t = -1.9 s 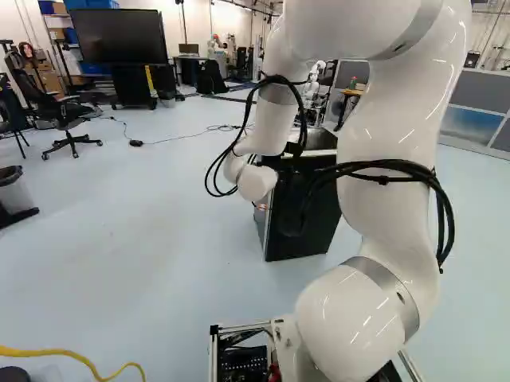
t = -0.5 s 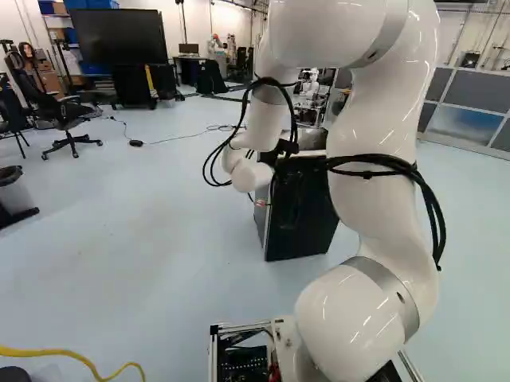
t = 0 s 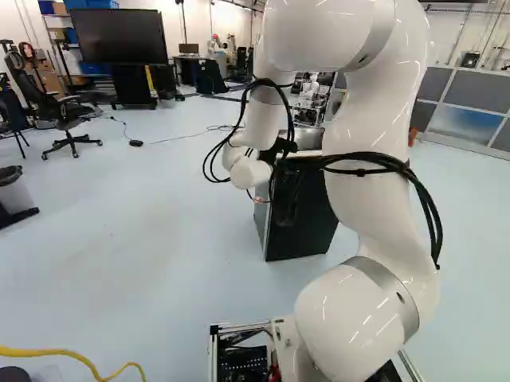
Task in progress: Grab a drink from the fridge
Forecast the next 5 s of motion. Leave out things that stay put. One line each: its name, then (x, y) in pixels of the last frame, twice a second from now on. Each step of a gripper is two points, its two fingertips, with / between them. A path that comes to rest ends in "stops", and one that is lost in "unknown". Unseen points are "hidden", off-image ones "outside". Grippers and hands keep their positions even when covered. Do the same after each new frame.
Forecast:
black mini fridge door: (308, 208) (308, 208) (308, 208) (308, 208) (310, 213) (316, 220) (321, 225) (327, 229) (334, 232) (342, 234) (351, 235)
robot's right gripper: (270, 163)/(297, 173) (271, 162)/(298, 172) (274, 161)/(301, 172) (277, 161)/(304, 172) (282, 166)/(310, 177) (288, 172)/(318, 183) (296, 179)/(328, 191) (306, 186)/(341, 199) (320, 192)/(356, 208) (335, 197)/(373, 216) (354, 204)/(394, 228)

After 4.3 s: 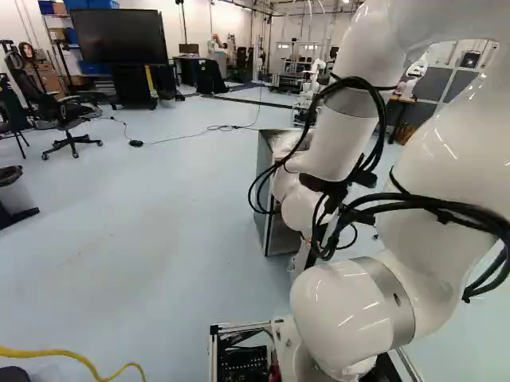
black mini fridge door: (338, 233) (347, 235) (356, 236) (366, 236) (374, 235) (381, 233) (385, 232) stops
robot's right gripper: (329, 195)/(366, 213) (346, 201)/(385, 223) (367, 208)/(407, 236) (387, 213)/(426, 244) (404, 212)/(440, 244) (420, 212)/(454, 245) (436, 212)/(468, 245) (439, 215)/(471, 249) (422, 211)/(462, 242) (393, 200)/(436, 224) (359, 191)/(401, 205)

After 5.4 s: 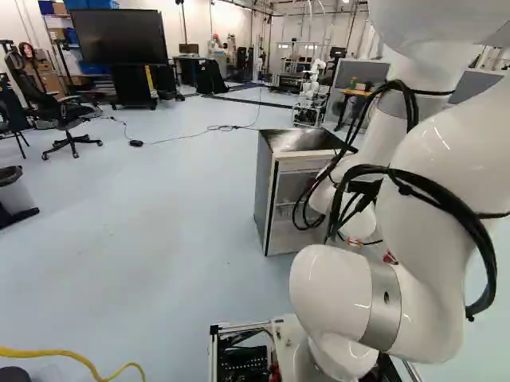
robot's right gripper: (339, 189)/(379, 197) (318, 193)/(355, 195) (313, 200)/(348, 200) (311, 205)/(344, 206) (309, 209)/(342, 210) (307, 213)/(338, 214) (306, 215)/(335, 217) (305, 217)/(334, 220) (308, 221)/(337, 224) (307, 219)/(335, 222) (305, 213)/(332, 216)

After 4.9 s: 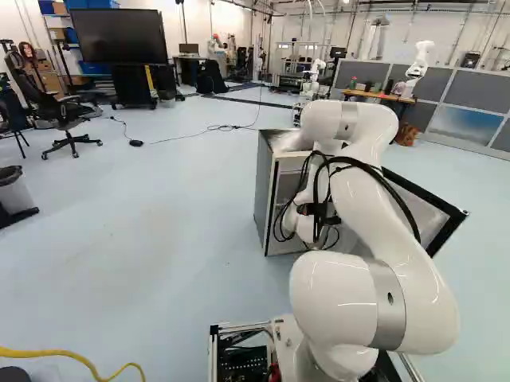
robot's right gripper: (306, 215)/(333, 217) (304, 211)/(331, 213) (301, 208)/(327, 210) (297, 204)/(322, 206) (297, 202)/(322, 209) (297, 201)/(321, 208) (296, 199)/(320, 206) (294, 195)/(318, 203) (296, 194)/(319, 201) (297, 192)/(320, 200) (296, 190)/(319, 197)

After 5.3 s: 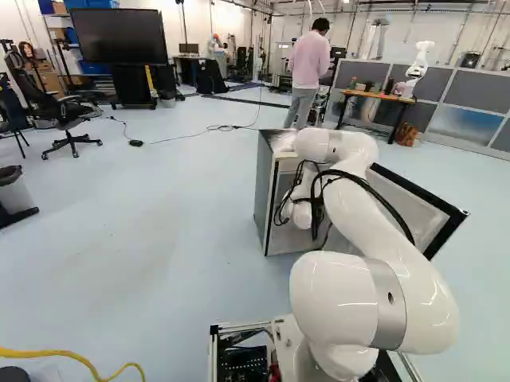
robot's right gripper: (296, 189)/(319, 195) (296, 186)/(318, 191) (298, 184)/(320, 189) (298, 183)/(320, 189) (297, 185)/(319, 190) (298, 184)/(319, 189) (299, 183)/(319, 188) (298, 182)/(319, 187) (298, 181)/(318, 186) (304, 181)/(312, 183) (305, 181)/(312, 183)

